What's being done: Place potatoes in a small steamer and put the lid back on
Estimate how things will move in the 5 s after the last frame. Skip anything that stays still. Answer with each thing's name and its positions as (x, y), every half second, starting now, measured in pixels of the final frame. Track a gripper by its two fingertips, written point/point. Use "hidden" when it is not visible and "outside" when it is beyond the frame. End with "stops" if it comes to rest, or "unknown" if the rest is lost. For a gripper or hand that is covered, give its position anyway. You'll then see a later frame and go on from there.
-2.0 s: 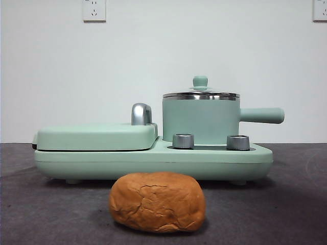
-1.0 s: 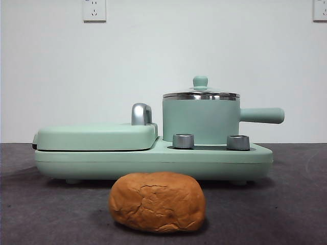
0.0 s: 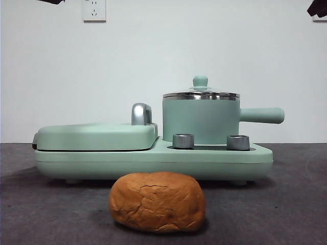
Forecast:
glass lid with green knob: (201, 90) (201, 90) (201, 90) (201, 90) (201, 90) (201, 90) (201, 90) (201, 90) (201, 90) (202, 89) (201, 65)
left gripper: (57, 3)/(64, 0) outside (123, 22)/(135, 15) (168, 39)/(182, 33) (189, 67)/(203, 63) (194, 83)/(208, 81) (196, 85)/(208, 83) (197, 85)/(207, 83) (197, 85)/(207, 83) (197, 84)/(207, 81) (196, 57)/(207, 54)
right gripper: (309, 14)/(319, 16) (309, 15)/(325, 18) (308, 14)/(325, 18) (306, 14)/(323, 18) (300, 12)/(316, 17) (298, 12)/(313, 17) (298, 12)/(313, 17) (298, 12)/(313, 17) (298, 12)/(313, 17) (299, 14)/(314, 19) (299, 15)/(315, 20)

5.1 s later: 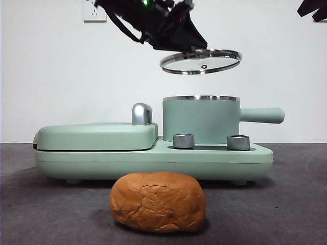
glass lid with green knob: (201, 59) (169, 39) (132, 29) (104, 23) (101, 19) (100, 20) (98, 23) stops
brown potato: (157, 202) (157, 202) (157, 202) (157, 202) (157, 202) (158, 203) (172, 184) (220, 91) (228, 48) (217, 69) (201, 74)
left gripper: (195, 50)/(206, 46) (164, 27)/(176, 23) (126, 15)/(138, 11) (96, 9)/(110, 5) (94, 5)/(107, 1) (92, 7)/(105, 2) (90, 10)/(103, 6) stops
right gripper: (299, 15)/(315, 20) (291, 14)/(307, 22) (258, 26)/(272, 38) (212, 60)/(223, 73) (168, 140)/(185, 138) (160, 195)/(176, 185) (179, 180)/(193, 171) (221, 76)/(250, 74) (226, 34)/(257, 35) (215, 59)/(240, 59) (198, 67)/(220, 67)

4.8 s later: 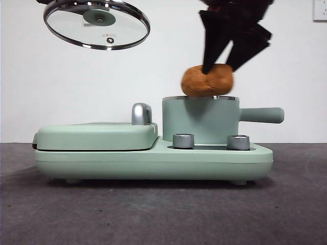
glass lid with green knob: (97, 24) (97, 24) (97, 24) (97, 25) (95, 27) (94, 28) (97, 25) (140, 13) (175, 45) (197, 68) (201, 81)
brown potato: (207, 81) (193, 67) (203, 94) hidden hidden hidden hidden hidden hidden hidden hidden
left gripper: (89, 11)/(102, 7) (89, 11)/(102, 7) (89, 11)/(102, 7) (89, 12)/(102, 8) (87, 14)/(101, 10) (87, 15)/(101, 12) (90, 13)/(104, 10) (132, 3)/(146, 1) (170, 35)/(182, 31) (192, 59)/(203, 57) (196, 72)/(208, 70)
right gripper: (205, 72)/(228, 71) (190, 60)/(211, 61) (200, 88)/(219, 88) (199, 103)/(214, 102) (196, 106)/(215, 106) (212, 47)/(235, 55) (263, 2)/(284, 6) outside outside outside outside

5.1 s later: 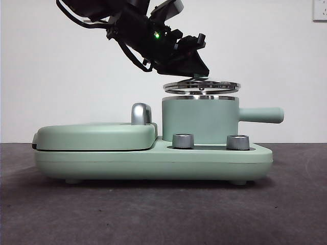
left gripper: (197, 76)/(208, 74) (194, 82)/(205, 81) (195, 84)/(207, 83) (196, 84)/(207, 83) (196, 84)/(207, 83) (194, 79)/(205, 77) (197, 76)/(208, 74) (194, 77)/(206, 74) (195, 79)/(206, 76) (196, 83)/(207, 81) (196, 84)/(207, 82)

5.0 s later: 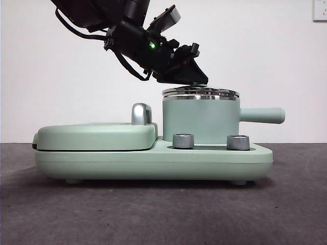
left gripper: (196, 84)/(207, 82) (197, 84)/(208, 82) (196, 84)/(208, 82) (193, 84)/(214, 78) (145, 61)/(168, 42) (86, 45)/(108, 18) (38, 53)/(61, 22) (20, 56)/(34, 35) (25, 46)/(28, 41) outside outside

